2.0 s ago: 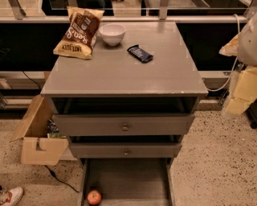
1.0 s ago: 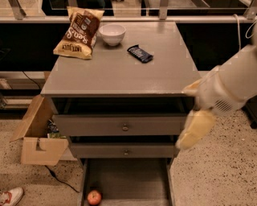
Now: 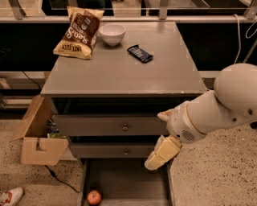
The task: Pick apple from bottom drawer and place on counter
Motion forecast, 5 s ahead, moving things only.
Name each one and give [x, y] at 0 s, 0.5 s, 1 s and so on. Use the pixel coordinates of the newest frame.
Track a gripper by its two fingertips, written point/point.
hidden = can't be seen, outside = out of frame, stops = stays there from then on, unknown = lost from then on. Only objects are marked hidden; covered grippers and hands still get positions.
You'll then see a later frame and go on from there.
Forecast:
robot gripper with yellow fingers: [158, 115]/[147, 167] [148, 135]/[138, 184] [137, 154]/[128, 202] [134, 158]/[123, 202] [132, 159]/[121, 201] [129, 160]/[120, 200] [126, 162]/[118, 201] [119, 166]/[114, 203] [112, 168]/[109, 204] [106, 170]/[105, 204] [101, 172]/[100, 204]

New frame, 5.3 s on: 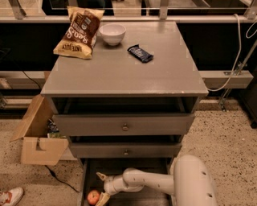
red apple: [94, 198] [94, 197] [94, 196] [97, 196] [107, 193] [118, 191] [122, 187] [127, 181] [135, 173] [140, 167] [142, 164]
robot gripper with yellow fingers: [97, 173]/[96, 204] [94, 178]/[94, 204] [91, 186]/[90, 204] [94, 186]/[94, 204] [104, 183]/[105, 203] [114, 181]/[115, 202] [118, 177]/[119, 199] [123, 170]/[123, 194] [131, 160]/[131, 185] [135, 153]/[135, 181] [136, 150]/[137, 177]

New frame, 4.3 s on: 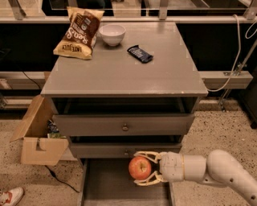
red apple: [140, 168] [141, 165] [149, 149] [161, 121] [170, 92] [170, 88] [172, 77] [174, 65] [172, 62] [169, 61] [167, 60]
robot gripper with yellow fingers: [135, 154]/[135, 182] [136, 151]/[136, 179] [143, 135]/[143, 163] [156, 106]/[154, 135] [166, 78]/[162, 105] [167, 74]/[162, 101] [169, 63]/[164, 89] [172, 52]/[164, 76] [171, 51]/[162, 72] [170, 50]/[160, 69] [169, 50]/[158, 66]

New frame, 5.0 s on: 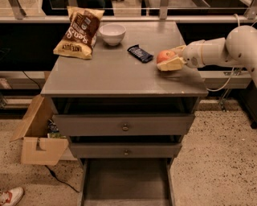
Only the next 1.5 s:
robot gripper with yellow fingers: [169, 50]/[158, 66] [170, 49]/[157, 68] [172, 47]/[157, 70] [173, 46]/[156, 71]

